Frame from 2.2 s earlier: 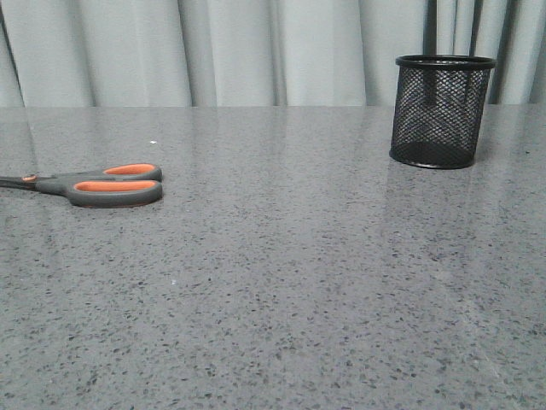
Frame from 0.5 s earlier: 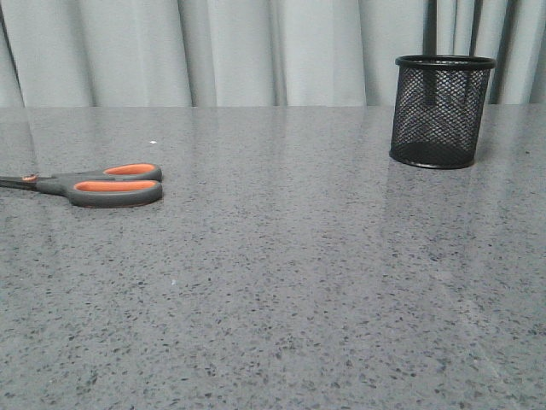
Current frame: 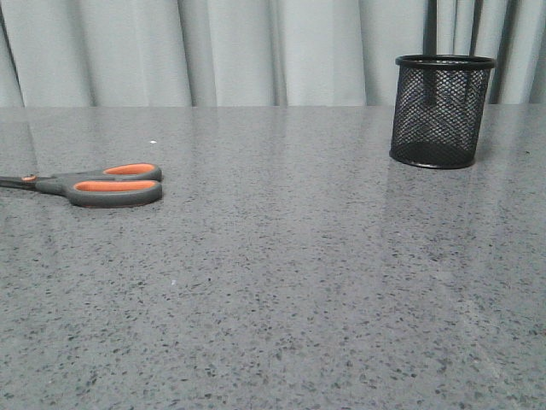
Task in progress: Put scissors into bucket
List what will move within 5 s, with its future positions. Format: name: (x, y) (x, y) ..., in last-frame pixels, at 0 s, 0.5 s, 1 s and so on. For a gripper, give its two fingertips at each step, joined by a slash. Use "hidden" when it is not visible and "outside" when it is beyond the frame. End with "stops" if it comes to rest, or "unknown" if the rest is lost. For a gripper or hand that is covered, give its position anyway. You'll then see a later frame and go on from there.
robot's left gripper: outside outside outside outside outside outside outside outside outside (35, 140)/(5, 159) (41, 177)/(11, 197)

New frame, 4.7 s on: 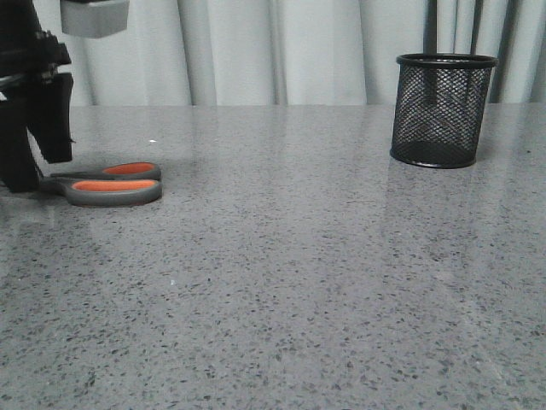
grey and orange scissors: (82, 184) (82, 184) (77, 191) (87, 131) hidden hidden hidden hidden hidden hidden (472, 4)
robot's left gripper: (36, 162)/(6, 181) (42, 179)/(10, 198) (37, 186)/(13, 199) (47, 132)/(36, 141) outside outside outside outside stops

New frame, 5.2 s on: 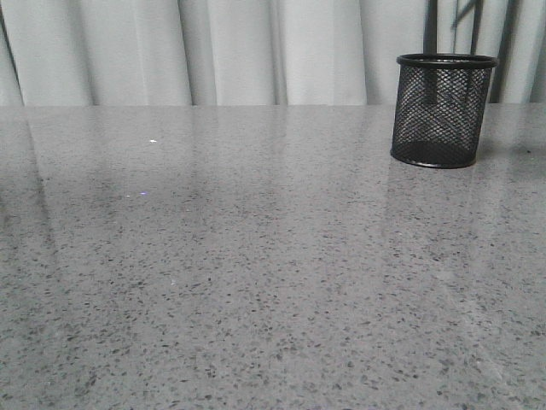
grey and orange scissors: (472, 4) (490, 18) (486, 44) (485, 55) stops

